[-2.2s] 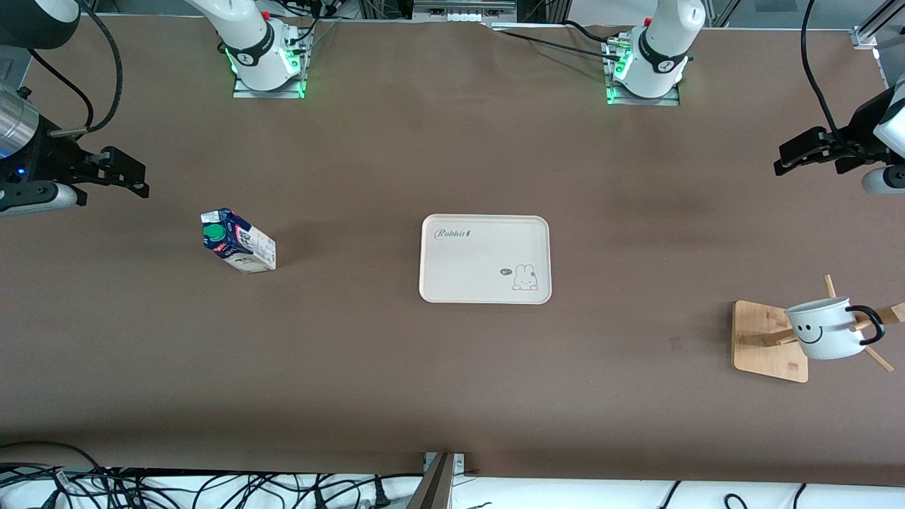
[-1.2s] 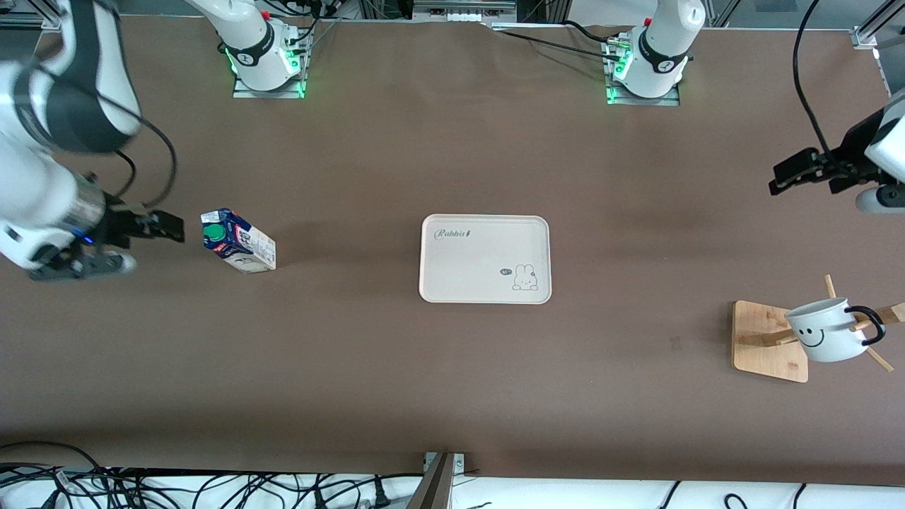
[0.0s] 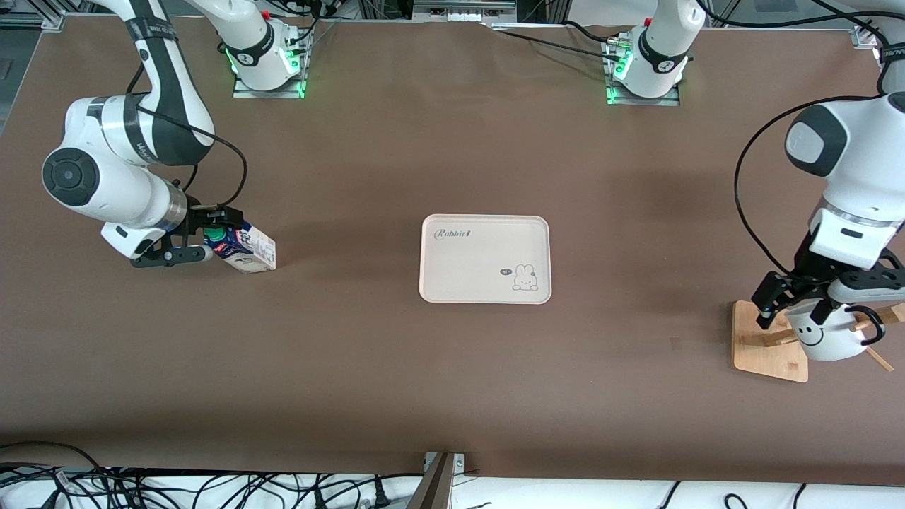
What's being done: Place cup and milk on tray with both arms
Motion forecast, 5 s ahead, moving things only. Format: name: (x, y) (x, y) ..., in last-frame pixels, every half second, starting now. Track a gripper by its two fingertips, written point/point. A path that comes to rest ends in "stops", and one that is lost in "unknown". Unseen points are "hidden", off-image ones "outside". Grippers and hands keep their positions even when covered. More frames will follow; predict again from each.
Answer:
blue and white milk carton: (239, 240) (287, 235) (335, 229) (381, 226) (416, 234) (445, 240) stops
white smiley cup: (830, 329) (830, 329) (830, 329) (830, 329) (830, 329) (830, 330) (832, 331) (834, 332) (833, 333) (827, 335) (811, 331)
robot's left gripper: (762, 326)/(812, 322) (752, 299)/(798, 295) (761, 285)/(800, 275) (784, 292)/(817, 278) (782, 305)/(810, 290) (783, 316)/(810, 300) (796, 334)/(824, 317) (798, 339)/(824, 322) (806, 341)/(813, 336) (802, 342)/(804, 341) (799, 345)/(801, 343)
robot's right gripper: (194, 229)/(236, 225) (210, 226)/(236, 223) (231, 223)/(245, 223) (380, 203)/(394, 204) (438, 221)/(451, 223) (435, 223)/(458, 226) (409, 224)/(451, 229) (290, 206)/(340, 213) (168, 182)/(222, 182) (111, 161)/(165, 159) (107, 163)/(164, 161)

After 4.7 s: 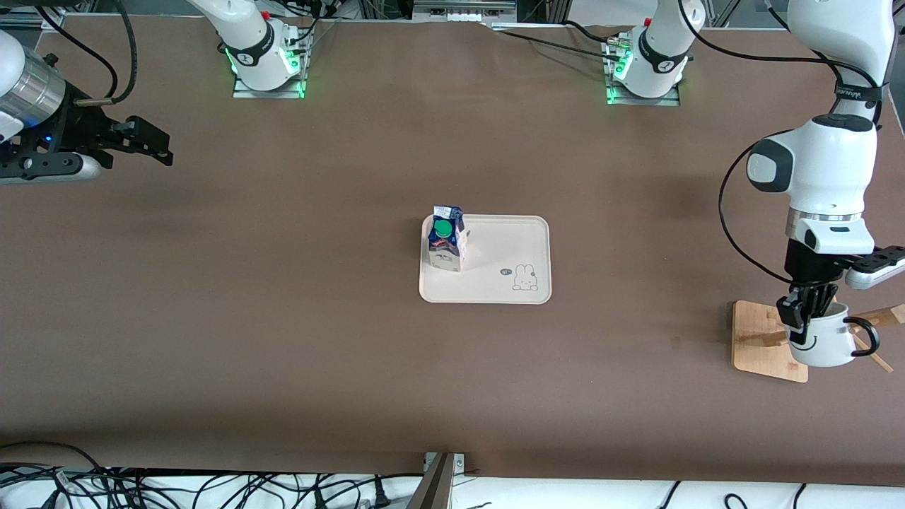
white smiley cup: (824, 336) (800, 327) (776, 317) (752, 307) (692, 270) (629, 246) (587, 236) (560, 237) (536, 238) (528, 241) (520, 245)
robot's left gripper: (797, 344)/(800, 342) (794, 342)/(797, 341) (772, 326)/(775, 325) (723, 303)/(726, 302) (668, 258)/(671, 258) (610, 222)/(613, 222) (559, 213)/(562, 214) (526, 213)/(529, 214) (514, 222)/(517, 223) (504, 229)/(507, 230) (499, 233)/(502, 234)

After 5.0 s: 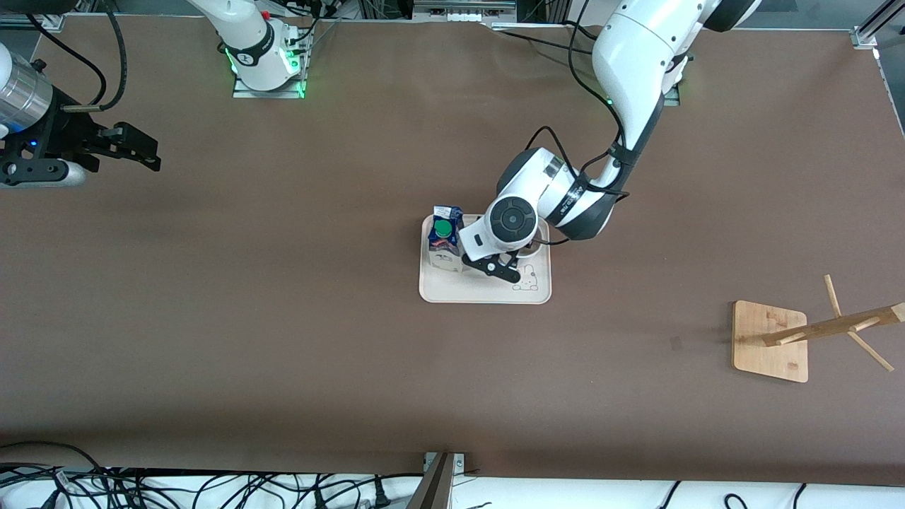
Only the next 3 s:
robot's left gripper: (499, 233)/(502, 234) (495, 237)/(505, 241) (495, 235)/(531, 247) (560, 227)/(609, 238) (686, 231)/(739, 231) (747, 232)/(798, 224) (739, 222)/(793, 220)

